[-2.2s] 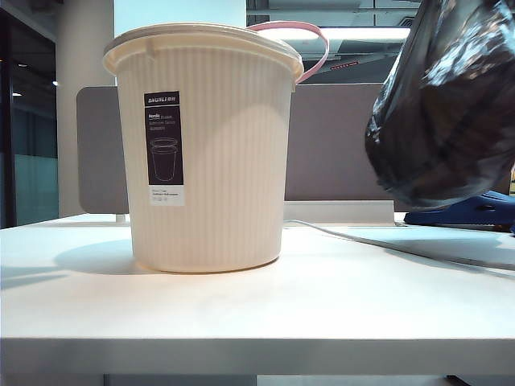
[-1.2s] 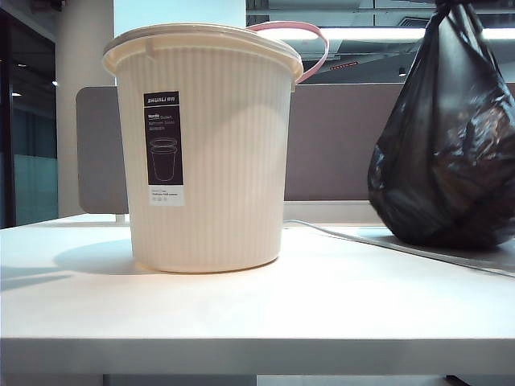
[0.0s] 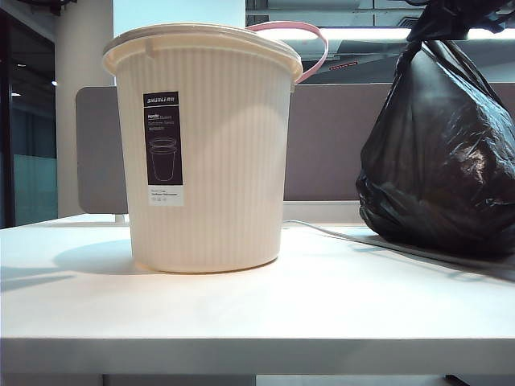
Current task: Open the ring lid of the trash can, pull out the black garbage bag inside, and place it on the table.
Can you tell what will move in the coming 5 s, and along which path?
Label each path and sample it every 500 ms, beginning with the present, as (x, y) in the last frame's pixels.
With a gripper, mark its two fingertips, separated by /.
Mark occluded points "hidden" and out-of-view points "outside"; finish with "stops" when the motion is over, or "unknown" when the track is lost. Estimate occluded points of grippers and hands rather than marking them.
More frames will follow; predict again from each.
black garbage bag: (443, 154) (447, 160) (453, 152) (462, 150) (454, 145) stops
robot's right gripper: (407, 45)/(408, 46) (410, 58)/(418, 63) (424, 28)/(447, 39) (459, 23)/(492, 37) outside outside outside outside outside outside outside

